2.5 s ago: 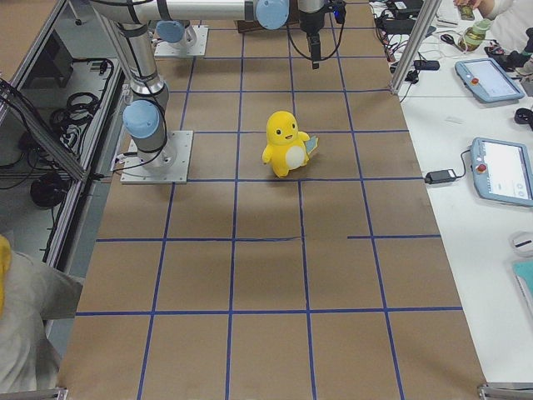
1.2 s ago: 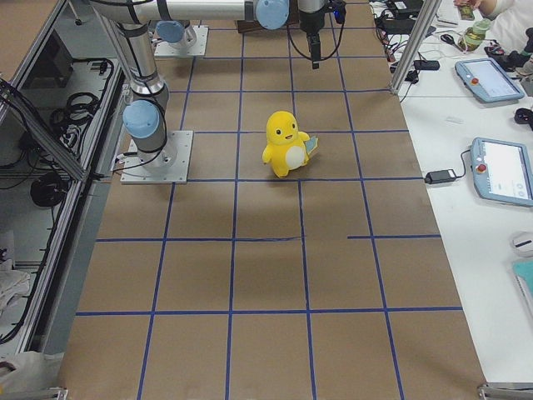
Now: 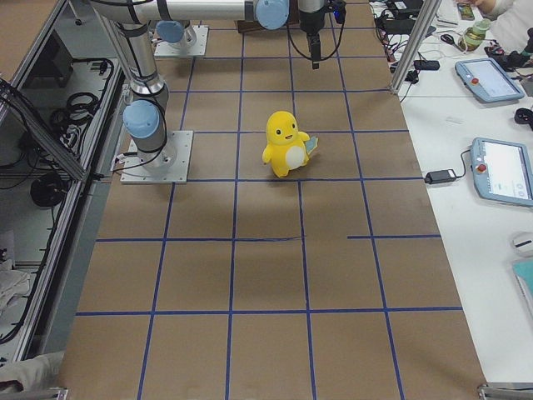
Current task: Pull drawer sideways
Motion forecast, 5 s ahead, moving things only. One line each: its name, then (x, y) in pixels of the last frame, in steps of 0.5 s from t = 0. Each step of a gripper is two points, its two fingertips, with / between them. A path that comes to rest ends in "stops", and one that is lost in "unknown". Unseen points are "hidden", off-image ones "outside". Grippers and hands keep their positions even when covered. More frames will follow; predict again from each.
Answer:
robot's left gripper: outside outside outside/(271, 7) outside/(273, 11) outside/(273, 11) outside/(272, 6) outside/(272, 3) stops

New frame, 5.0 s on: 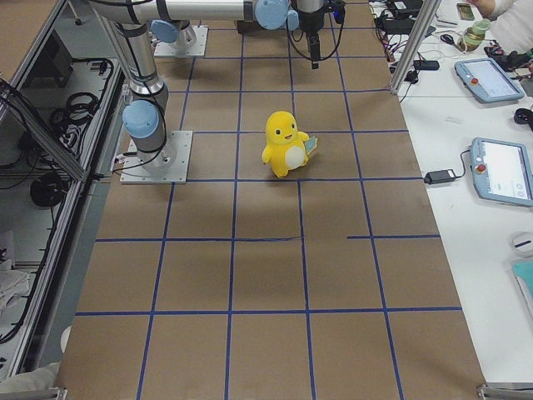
robot's left gripper: outside outside/(275, 1) outside/(276, 3) outside/(277, 5) (278, 2)/(277, 7) (279, 2)/(278, 7) (280, 3)/(279, 7) (280, 5)/(279, 9) (280, 6)/(279, 11) (281, 2)/(278, 12) outside/(281, 13)

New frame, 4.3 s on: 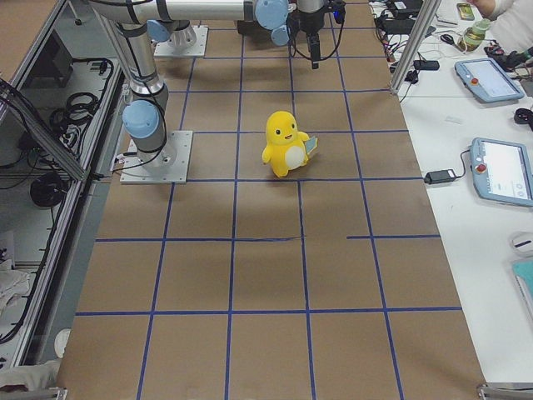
robot's left gripper: (280, 6)/(279, 11) outside/(280, 13) outside/(281, 11) outside outside outside outside outside outside outside outside

